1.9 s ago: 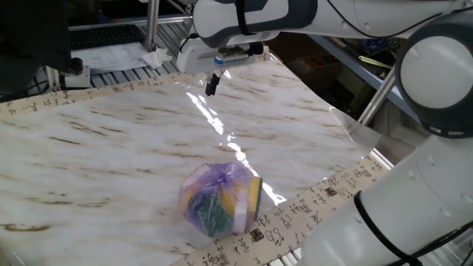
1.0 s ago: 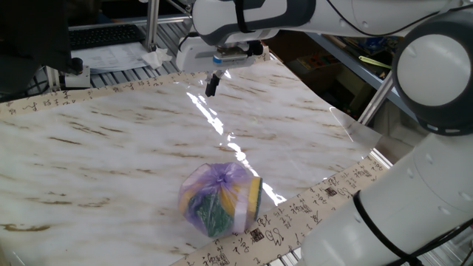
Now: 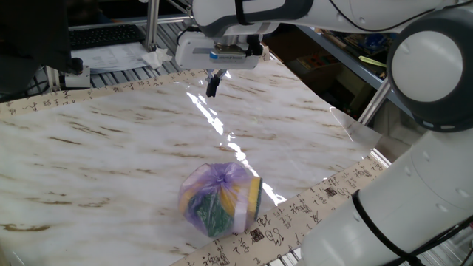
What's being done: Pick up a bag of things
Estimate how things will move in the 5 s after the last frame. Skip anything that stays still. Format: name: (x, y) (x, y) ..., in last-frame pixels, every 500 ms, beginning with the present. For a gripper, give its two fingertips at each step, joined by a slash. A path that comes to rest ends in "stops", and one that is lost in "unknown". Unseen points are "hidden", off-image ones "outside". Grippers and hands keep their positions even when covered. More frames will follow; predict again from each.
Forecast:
gripper: (209, 96)/(209, 96) (210, 97)/(210, 97) (210, 97)/(210, 97) (209, 97)/(209, 97) (209, 97)/(209, 97) (209, 97)/(209, 97) (209, 97)/(209, 97) (210, 97)/(210, 97) (210, 97)/(210, 97) (209, 99)/(209, 99) (209, 111)/(209, 111)

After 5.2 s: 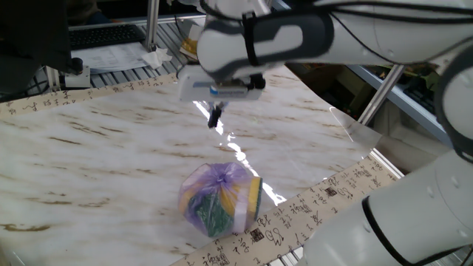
gripper: (210, 122)/(210, 122) (215, 142)/(215, 142) (220, 153)/(220, 153) (223, 164)/(223, 164) (223, 167)/(223, 167) (221, 170)/(221, 170) (220, 172)/(220, 172) (221, 171)/(221, 171) (221, 171)/(221, 171) (221, 171)/(221, 171) (235, 170)/(206, 173)

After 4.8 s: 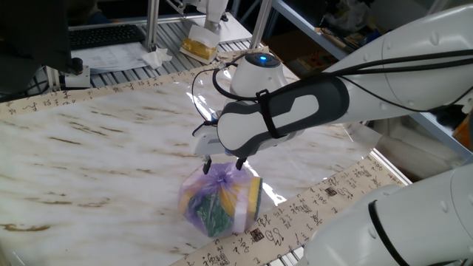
purple plastic bag of sponges: (220, 199) (220, 199) (220, 199) (220, 199) (220, 199) (220, 199) (220, 199) (220, 199) (220, 199) (218, 192) (216, 180)
gripper: (221, 171)/(221, 171) (236, 172)/(207, 176) (236, 175)/(207, 179) (235, 174)/(206, 178) (233, 172)/(204, 176) (233, 172)/(204, 176) (233, 172)/(204, 176) (233, 172)/(204, 176) (219, 174)/(219, 174) (223, 168)/(223, 168) (225, 155)/(225, 155)

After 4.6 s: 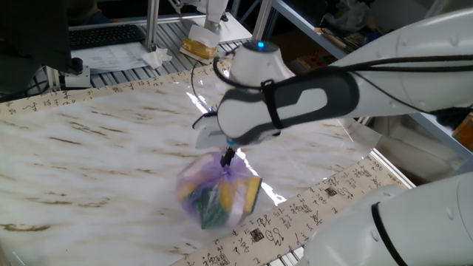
purple plastic bag of sponges: (218, 191) (216, 177) (214, 163) (212, 155) (210, 155) (207, 156) (205, 157) (204, 153) stops
gripper: (224, 166)/(224, 166) (225, 154)/(225, 154) (223, 146)/(223, 146) (219, 130)/(219, 130) (216, 119)/(216, 119) (215, 119)/(215, 119) (213, 118)/(213, 118) (213, 118)/(213, 118) (213, 118)/(213, 118) (225, 117)/(197, 119) (227, 125)/(197, 126)

